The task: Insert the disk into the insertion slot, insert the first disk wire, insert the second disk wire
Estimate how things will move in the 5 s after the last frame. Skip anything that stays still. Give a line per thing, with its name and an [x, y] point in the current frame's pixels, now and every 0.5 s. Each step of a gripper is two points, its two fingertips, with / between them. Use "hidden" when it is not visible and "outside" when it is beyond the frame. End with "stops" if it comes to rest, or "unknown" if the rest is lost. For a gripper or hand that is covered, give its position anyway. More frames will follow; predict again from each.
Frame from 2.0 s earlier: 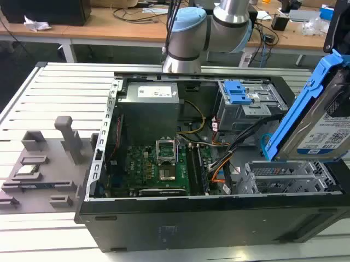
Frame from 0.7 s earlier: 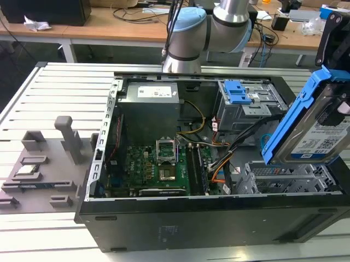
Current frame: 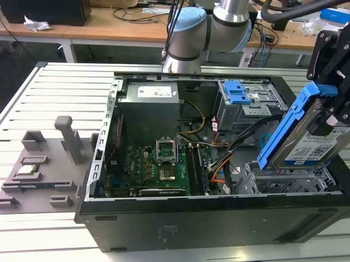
hard disk in blue caddy: [314, 130] [309, 134] [306, 137] [304, 139] [302, 141] [301, 143] [300, 145] [299, 148] [297, 151] [294, 155] [288, 163]
black two-finger gripper: [316, 134]/[313, 128] [310, 137]/[307, 131] [306, 140]/[303, 134] [304, 142]/[301, 136] [301, 144]/[299, 139] [299, 147]/[297, 141] [298, 149]/[295, 143] [296, 151]/[293, 146] [295, 153]/[291, 146] stops

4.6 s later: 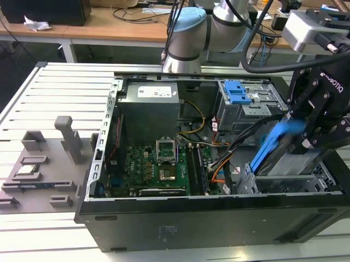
hard disk in blue caddy: [294, 156] [287, 164] [280, 173] [273, 182] stops
black two-finger gripper: [296, 153]/[290, 144] [294, 151]/[290, 143] [293, 149]/[290, 143] [291, 146]/[290, 143] [292, 146]/[291, 143] [298, 144]/[296, 141] [294, 139]/[293, 136] [291, 135]/[289, 132] [291, 140]/[290, 137] [291, 142]/[289, 139] [291, 144]/[288, 139]

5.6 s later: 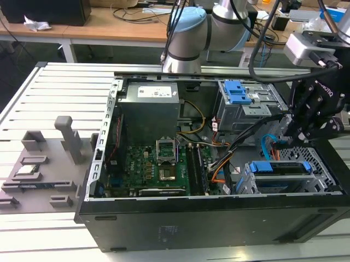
black two-finger gripper: [293, 146]/[287, 136] [291, 147]/[286, 137] [290, 148]/[285, 137] [288, 148]/[285, 139] [287, 146]/[285, 142] [288, 149]/[286, 145] [290, 153]/[288, 149] [293, 156]/[291, 154] [295, 158]/[292, 153] [295, 155]/[291, 147] [292, 145]/[288, 138]

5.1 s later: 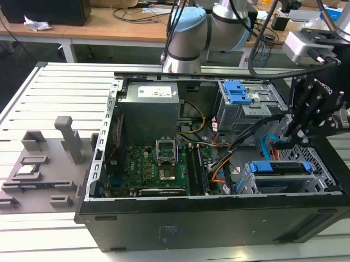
red and orange power cable with black connector: [279, 149] [279, 149] [279, 149] [280, 150] [282, 151] [284, 153] [285, 155] stops
black two-finger gripper: [291, 144]/[288, 136] [285, 150]/[281, 141] [285, 148]/[282, 143] [287, 149]/[285, 145] [293, 150]/[291, 146] [293, 155]/[291, 151] [293, 160]/[292, 156] [294, 164]/[292, 160] stops

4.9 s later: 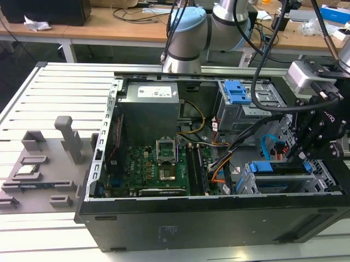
black two-finger gripper: [292, 165]/[290, 161] [292, 165]/[291, 161] [292, 165]/[291, 161] [291, 166]/[290, 162] [291, 167]/[289, 161] [291, 168]/[288, 160] [296, 160]/[293, 155] [301, 152]/[298, 148] [305, 146]/[302, 141] [305, 146]/[302, 141] [306, 146]/[301, 138]

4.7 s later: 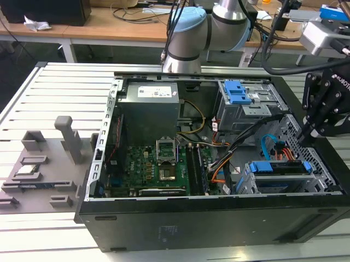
black two-finger gripper: [305, 146]/[302, 141] [306, 147]/[300, 135] [300, 148]/[294, 137] [289, 150]/[284, 141] [279, 153]/[275, 146] [277, 152]/[275, 149] [277, 153]/[275, 149] [279, 156]/[277, 152] [282, 160]/[280, 157] [283, 162]/[280, 158] [283, 164]/[281, 160]

